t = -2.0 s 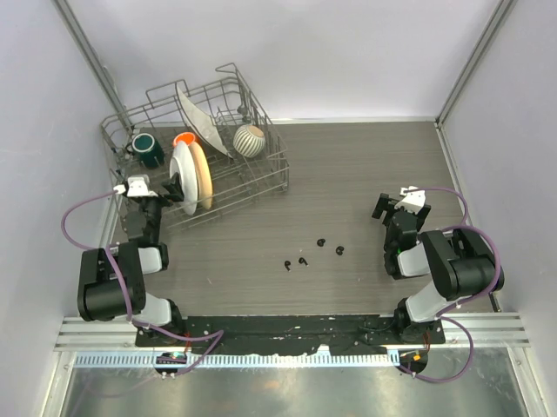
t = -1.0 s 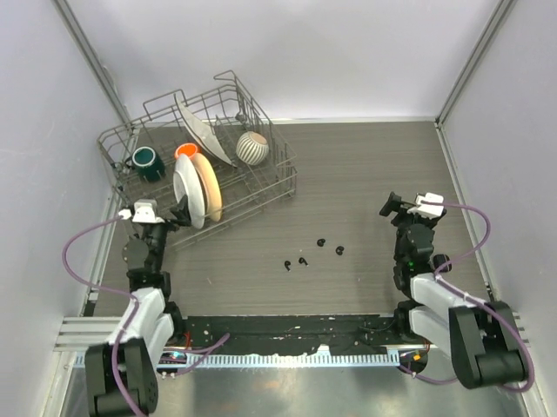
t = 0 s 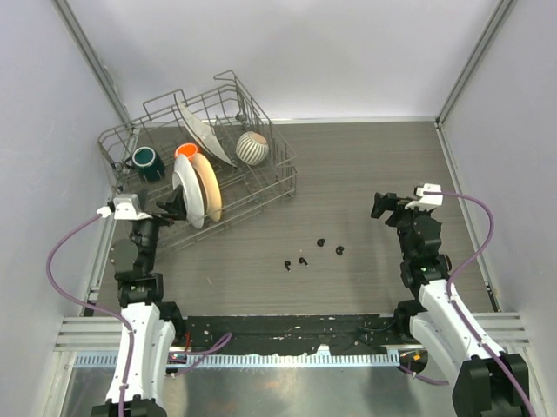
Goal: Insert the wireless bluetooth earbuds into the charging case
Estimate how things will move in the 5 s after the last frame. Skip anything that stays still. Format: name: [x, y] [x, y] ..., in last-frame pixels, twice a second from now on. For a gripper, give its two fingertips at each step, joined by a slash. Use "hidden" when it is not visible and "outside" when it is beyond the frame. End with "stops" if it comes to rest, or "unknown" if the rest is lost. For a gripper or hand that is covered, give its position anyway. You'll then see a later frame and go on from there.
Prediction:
black oval earbud case: hidden hidden hidden hidden [421, 243] [421, 243] [421, 243] [415, 241] [402, 239] stops
robot's left gripper: [147, 187]/[179, 185] [145, 180]/[177, 179] [151, 204]/[181, 198] [147, 213]/[178, 205] [157, 212]/[187, 208] [152, 214]/[184, 208] stops
robot's right gripper: [378, 194]/[408, 198] [384, 191]/[412, 200] [392, 193]/[421, 206] [419, 201]/[447, 220] [424, 214]/[447, 237] [437, 234]/[455, 260] [437, 242]/[455, 268] [427, 239]/[444, 265] [401, 217]/[420, 239] [406, 213]/[429, 234] [405, 223]/[428, 238]

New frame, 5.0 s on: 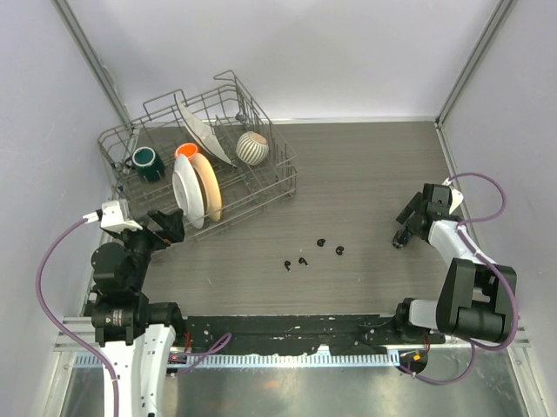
black charging case with gold trim: hidden hidden hidden hidden hidden hidden [396, 216] [389, 214] hidden [379, 210] hidden
robot's right gripper: [406, 222]/[428, 238] [401, 222]/[422, 232] [403, 222]/[426, 231] [402, 222]/[422, 230] [400, 219]/[415, 229] [384, 212]/[407, 226] [386, 209]/[412, 218] [370, 207]/[392, 220] [371, 203]/[396, 214] [371, 207]/[391, 221] [375, 208]/[392, 220]

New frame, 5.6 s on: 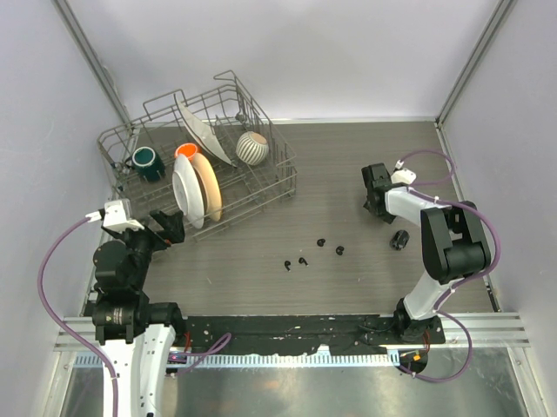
black charging case with gold trim: hidden hidden hidden [300, 246] [286, 251] hidden hidden hidden hidden hidden [271, 220]
robot's left gripper: [149, 217]/[180, 210] [141, 215]/[171, 211] [189, 215]/[209, 216] [205, 222]/[220, 223] [217, 219]/[236, 219] [257, 225]/[275, 234] [272, 233]/[285, 242] [280, 233]/[289, 239] [280, 235]/[287, 239] [281, 234]/[285, 236] [263, 217]/[268, 221]
robot's right gripper: [377, 210]/[390, 218] [366, 201]/[381, 206] [326, 210]/[340, 203] [299, 258]/[309, 241] [287, 261]/[297, 243] [278, 251]/[288, 233] [280, 243]/[290, 225] [276, 250]/[285, 232] [278, 245]/[287, 227] [279, 242]/[288, 225] [288, 205]/[314, 197]

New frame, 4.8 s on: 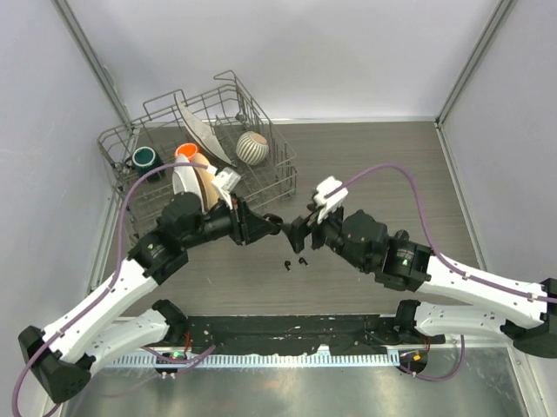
black charging case with gold trim: [272, 222] [268, 216] [263, 210] [259, 204] [258, 204] stops
robot's left gripper: [271, 223]/[275, 226] [262, 206]/[267, 211] [260, 198]/[264, 204] [258, 199]/[263, 205] [261, 201]/[266, 207] [261, 201]/[268, 211] [262, 203]/[269, 212] stops
robot's right gripper: [282, 224]/[308, 205] [289, 198]/[305, 204] [266, 202]/[273, 219] [266, 196]/[269, 214] [261, 197]/[262, 210] [260, 195]/[261, 208] [260, 198]/[262, 210] [262, 199]/[264, 212] stops

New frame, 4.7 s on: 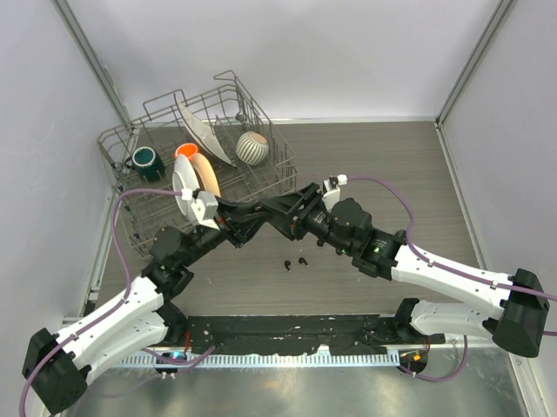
black charging case with gold trim: [259, 208] [259, 208] [259, 208] [259, 207] [260, 209] [262, 210] [262, 210] [262, 210] [263, 216] [264, 224] [264, 223]
robot's left gripper: [266, 206]/[270, 213] [266, 205]/[272, 215] [267, 206]/[274, 216] [268, 206]/[271, 211] [268, 208]/[272, 214] [270, 209]/[274, 216] [270, 209]/[274, 216] [271, 209]/[275, 216] [272, 217]/[275, 225] stops
robot's right gripper: [262, 201]/[265, 214] [262, 201]/[265, 214] [261, 200]/[263, 214] [261, 199]/[262, 213] [263, 202]/[266, 214] [264, 202]/[266, 215] [264, 202]/[266, 215] [264, 202]/[267, 215] [275, 202]/[287, 216] [271, 207]/[291, 203] [269, 227]/[288, 220]

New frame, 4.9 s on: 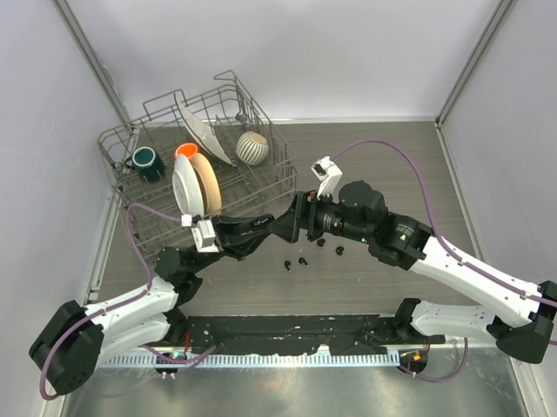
black charging case with gold trim: [264, 223] [264, 222] [268, 228] [265, 234] [265, 229] [266, 228] [265, 227] [265, 226] [266, 227] [270, 235] [268, 230]
robot's left gripper: [269, 218]/[273, 227] [271, 218]/[274, 226] [276, 227]/[278, 236] [272, 229]/[274, 239] [272, 223]/[275, 232] [273, 224]/[276, 233] [273, 224]/[276, 234] [273, 223]/[276, 232] [277, 230]/[279, 240] [277, 233]/[279, 243] [273, 225]/[276, 234]
robot's right gripper: [269, 227]/[288, 220] [267, 224]/[287, 217] [264, 206]/[286, 204] [266, 204]/[285, 199] [267, 237]/[281, 227] [270, 232]/[284, 224] [269, 232]/[283, 226] [269, 230]/[282, 225] [266, 223]/[278, 219] [265, 215]/[277, 213] [272, 215]/[285, 210]

